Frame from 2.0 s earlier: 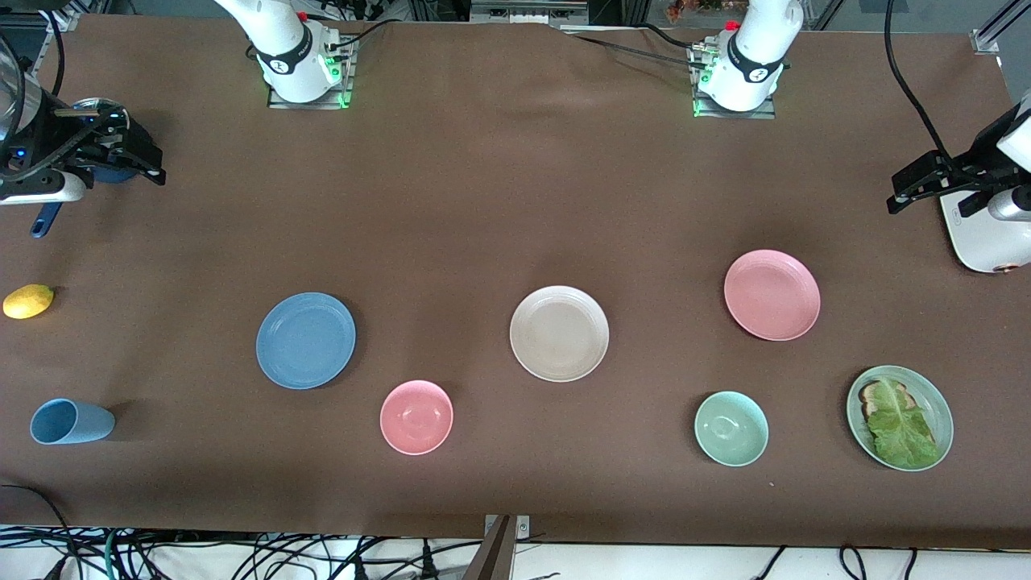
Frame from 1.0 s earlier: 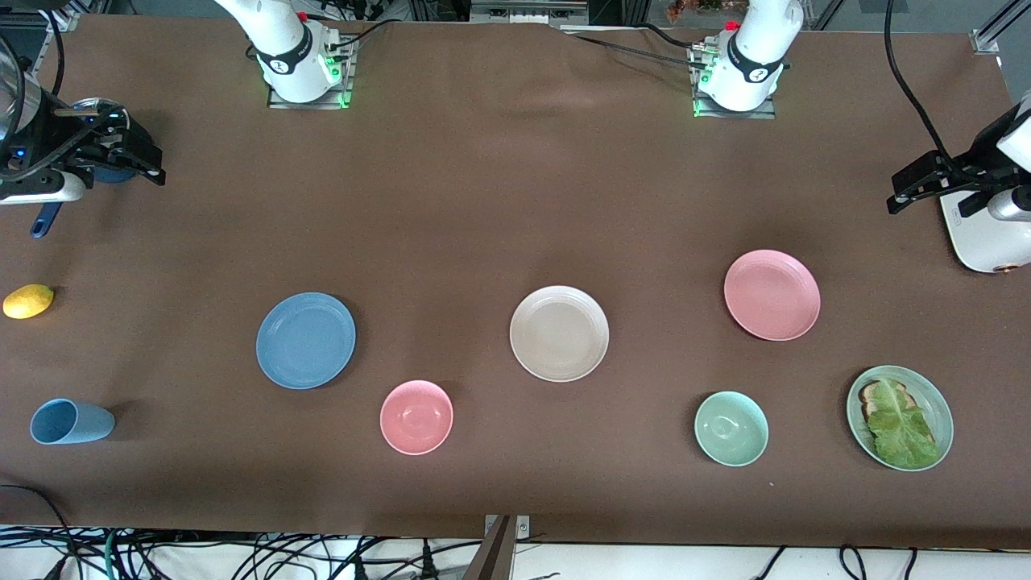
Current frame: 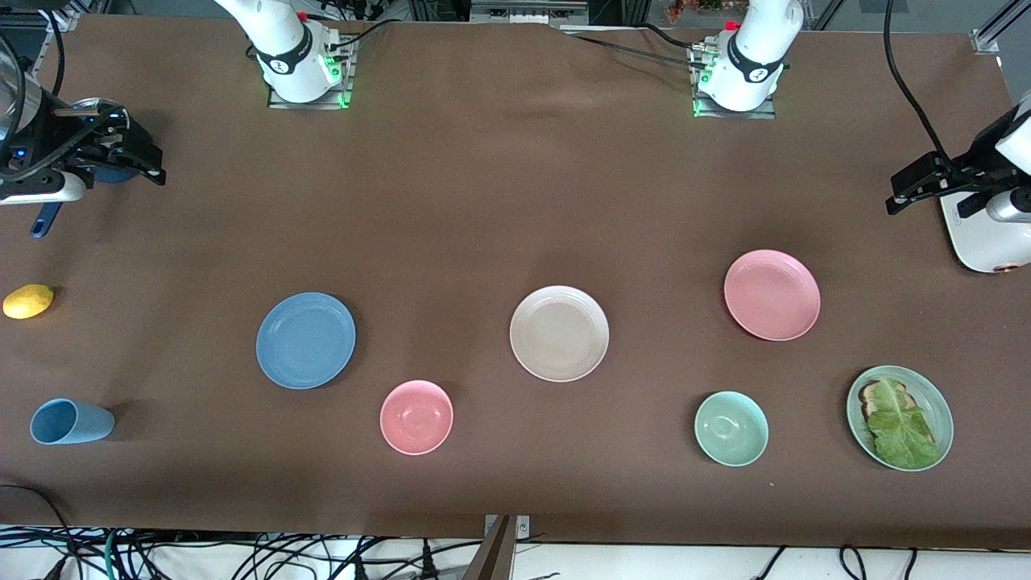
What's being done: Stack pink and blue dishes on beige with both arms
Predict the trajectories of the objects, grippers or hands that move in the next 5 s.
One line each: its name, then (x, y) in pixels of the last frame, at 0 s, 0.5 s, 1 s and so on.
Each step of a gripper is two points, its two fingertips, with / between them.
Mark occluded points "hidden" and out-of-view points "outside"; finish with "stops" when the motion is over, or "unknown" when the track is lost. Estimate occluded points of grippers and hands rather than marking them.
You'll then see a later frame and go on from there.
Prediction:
robot's left gripper: (891, 208)/(957, 211) (890, 208)/(956, 211) (890, 208)/(956, 212) (889, 209)/(955, 212) (889, 209)/(955, 212) (889, 209)/(955, 213) (889, 209)/(955, 213) (890, 210)/(956, 213) (887, 219)/(951, 221) (845, 255)/(899, 256) (839, 283)/(885, 281)

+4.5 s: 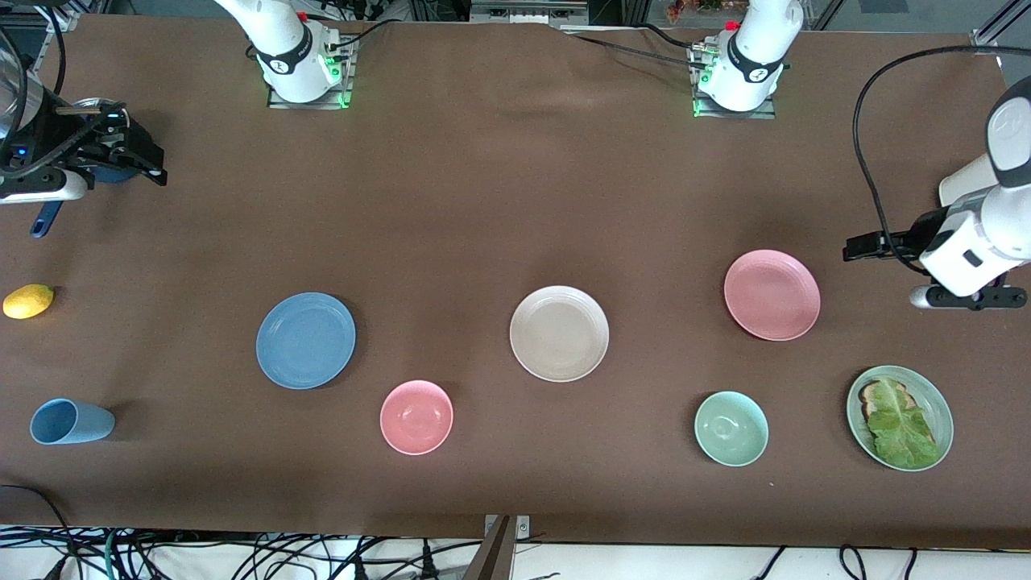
pink plate: (772, 295) (772, 295) (772, 295) (772, 295) (772, 295) (772, 289) (773, 293) (761, 304) (688, 304) (609, 319) (578, 326)
robot's left gripper: (847, 254)/(902, 255) (839, 283)/(886, 281) (813, 286)/(856, 287) (800, 280)/(841, 281) (797, 281)/(835, 281) (806, 283)/(816, 283) (819, 290)/(822, 290) (811, 298)/(813, 298) (737, 295)/(740, 295) (645, 303)/(647, 303) (615, 317)/(618, 317)
robot's right gripper: (95, 184)/(161, 180) (97, 185)/(163, 181) (98, 186)/(163, 182) (99, 186)/(164, 182) (100, 187)/(164, 183) (100, 187)/(165, 183) (99, 187)/(164, 183) (97, 188)/(162, 185) (96, 188)/(161, 185) (110, 194)/(173, 189) (116, 197)/(178, 191)

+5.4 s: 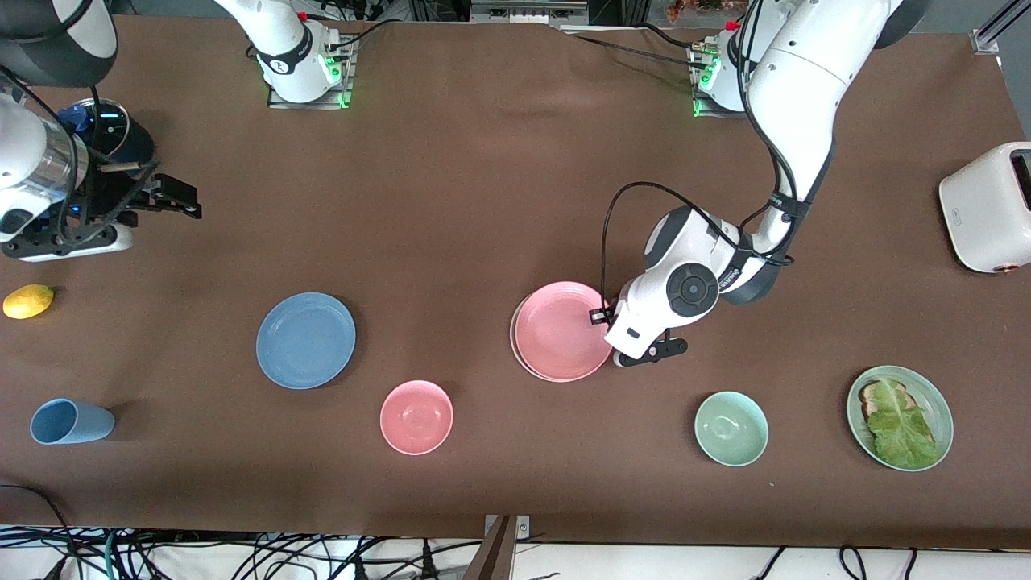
blue plate: (306, 340) (306, 340) (306, 340) (306, 340) (306, 340) (308, 342) (310, 345) (314, 346) (312, 337) (347, 328) (421, 309)
robot's left gripper: (606, 315)/(610, 314) (599, 326)/(631, 315) (640, 334)/(682, 321) (713, 333)/(756, 325) (763, 326)/(808, 318) (841, 302)/(893, 297) (890, 248)/(953, 243) (880, 227)/(946, 225) (884, 218)/(951, 216) stops
robot's right gripper: (138, 222)/(196, 214) (181, 281)/(233, 275) (215, 318)/(262, 312) (228, 329)/(272, 323) (232, 342)/(273, 337) (243, 356)/(276, 351) (254, 357)/(270, 354) (265, 353)/(268, 353) (256, 343)/(258, 343) (282, 338)/(284, 338) (363, 314)/(365, 314)

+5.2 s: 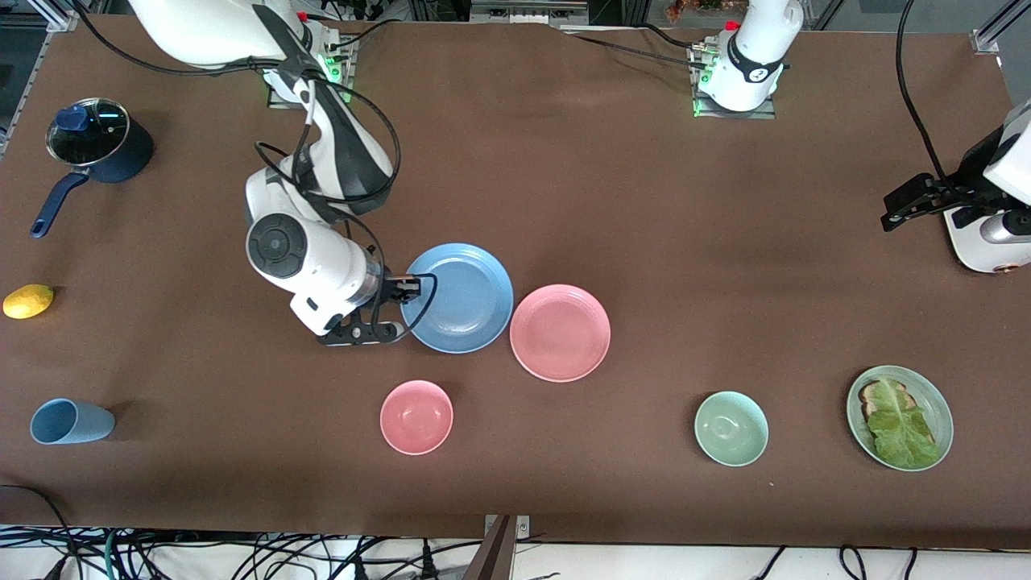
blue plate: (457, 298) (491, 307) (526, 317) (558, 325) stops
robot's right gripper: (399, 300)/(401, 300) (462, 301)/(464, 301) (492, 313)/(494, 314) (506, 319)/(508, 319) (510, 317)/(512, 317) (511, 321)/(513, 321) (510, 321)/(516, 322) (493, 326)/(523, 330) (453, 330)/(498, 337) (353, 325)/(405, 326) (240, 262)/(299, 261)

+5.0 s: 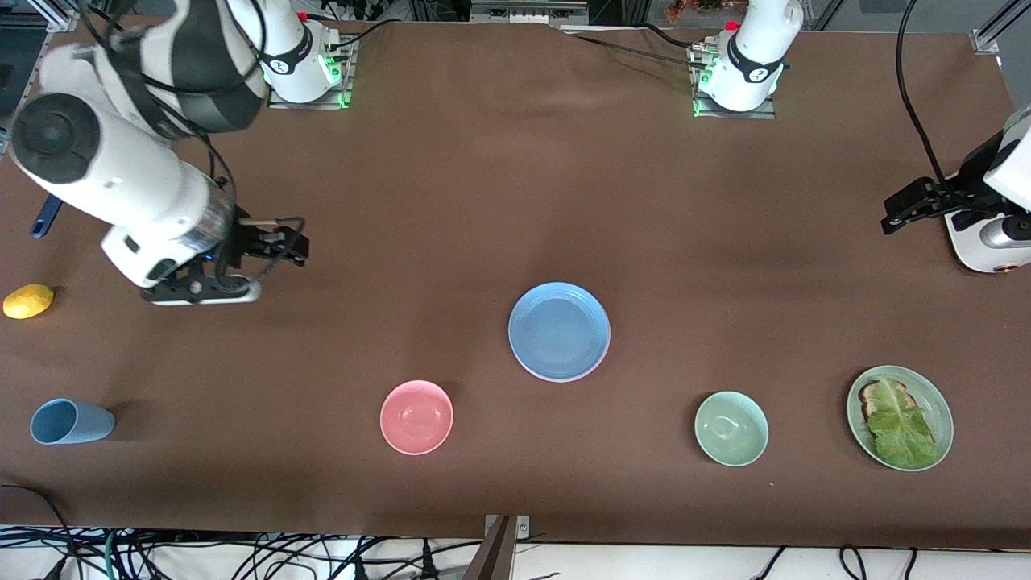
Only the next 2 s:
robot's right gripper: (243, 263)/(301, 262) (126, 201)/(187, 198) (94, 184)/(160, 181) stops

